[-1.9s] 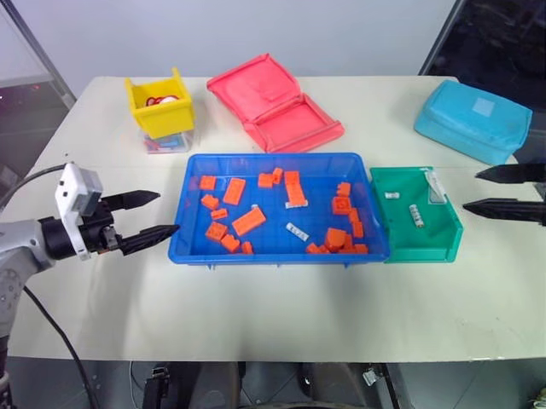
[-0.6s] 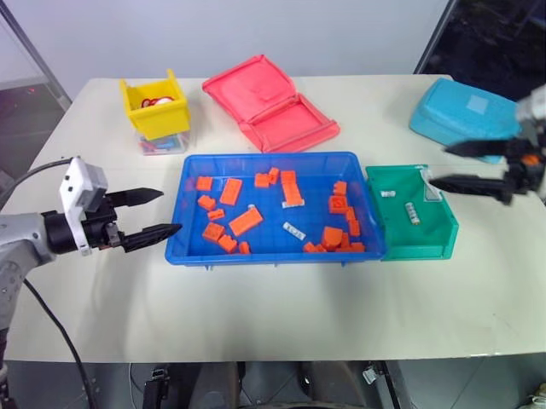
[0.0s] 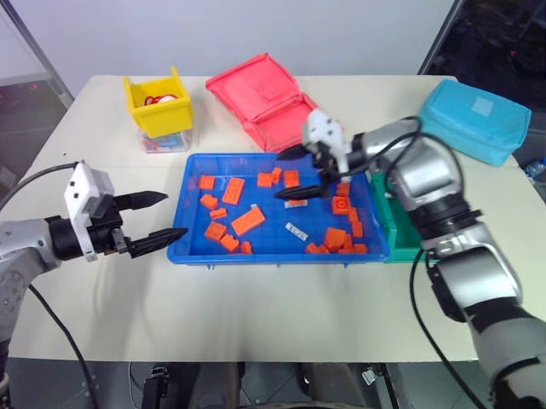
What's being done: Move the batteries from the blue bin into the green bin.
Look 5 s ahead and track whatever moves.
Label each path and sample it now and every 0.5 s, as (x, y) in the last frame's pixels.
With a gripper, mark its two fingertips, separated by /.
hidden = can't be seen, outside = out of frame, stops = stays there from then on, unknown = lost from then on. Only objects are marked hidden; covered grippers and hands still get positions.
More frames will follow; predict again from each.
long orange brick: (248, 222) (248, 222) (246, 223) (245, 209) (246, 185) (246, 180) (247, 180) (247, 180) (247, 180) (249, 180) (252, 179)
white battery: (257, 216) (257, 216) hidden hidden (253, 218) (254, 218) (254, 218) (254, 216) (254, 213) (298, 191) (373, 188)
left gripper: (168, 196)/(189, 230) (171, 193)/(194, 227) (173, 193)/(196, 225) (173, 192)/(197, 224) (172, 191)/(197, 223) (172, 192)/(196, 225) (172, 189)/(195, 224) (172, 188)/(195, 223) (172, 187)/(196, 222) (193, 177)/(214, 213) (221, 179)/(237, 214)
right gripper: (276, 158)/(273, 195) (246, 197)/(247, 231) (244, 210)/(246, 231) (245, 198)/(242, 216) (249, 173)/(238, 192) (247, 169)/(246, 201) (247, 190)/(249, 223) (249, 198)/(249, 227) (249, 201)/(248, 225) (295, 180)/(289, 203) (370, 177)/(357, 199)

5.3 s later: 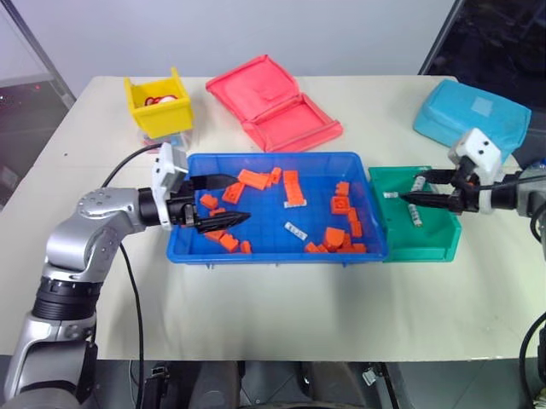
white battery: (417, 186) (402, 201) (402, 201) hidden hidden hidden (404, 201) (406, 202) (399, 199) hidden hidden
white battery: (296, 231) (296, 231) (296, 231) (296, 229) (297, 227) (298, 214) (324, 172) (410, 184) (400, 219) hidden hidden
left gripper: (238, 180)/(251, 215) (235, 176)/(248, 211) (221, 175)/(236, 212) (214, 178)/(230, 216) (214, 182)/(230, 220) (216, 183)/(232, 221) (226, 175)/(240, 214) (240, 167)/(253, 206) (235, 166)/(247, 204) (223, 171)/(239, 207) (213, 176)/(233, 212)
right gripper: (415, 176)/(398, 196) (391, 151)/(372, 181) (334, 153)/(321, 186) (307, 179)/(299, 206) (302, 202)/(296, 218) (299, 209)/(296, 217) (327, 167)/(323, 177) (418, 171)/(410, 185) (424, 153)/(402, 184) (352, 155)/(331, 183) (294, 158)/(274, 183)

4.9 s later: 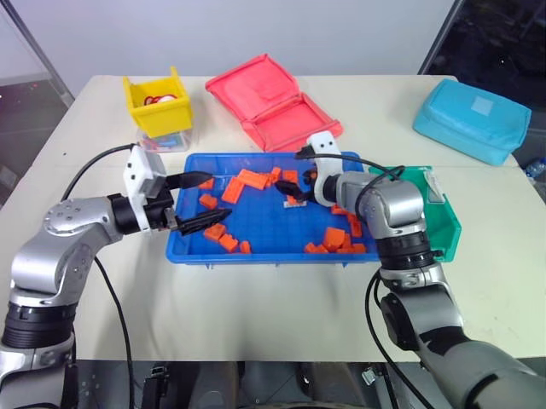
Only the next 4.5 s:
long orange brick: (293, 193) (293, 192) (292, 190) (272, 193) (253, 218) (268, 245) stops
white battery: (295, 204) (295, 204) (295, 203) (294, 203) hidden hidden (293, 202) (296, 201) (313, 191) (383, 167)
left gripper: (213, 176)/(232, 210) (213, 177)/(232, 212) (212, 177)/(232, 211) (209, 173)/(229, 207) (202, 162)/(223, 197) (203, 163)/(224, 198) (210, 175)/(229, 210) (212, 178)/(230, 213) (214, 176)/(232, 210) (223, 171)/(238, 205)
right gripper: (294, 156)/(274, 182) (293, 164)/(279, 189) (292, 170)/(283, 194) (276, 177)/(265, 198) (260, 201)/(243, 222) (283, 205)/(266, 234) (305, 188)/(290, 213) (293, 190)/(284, 205) (309, 187)/(302, 193) (379, 164)/(372, 172)

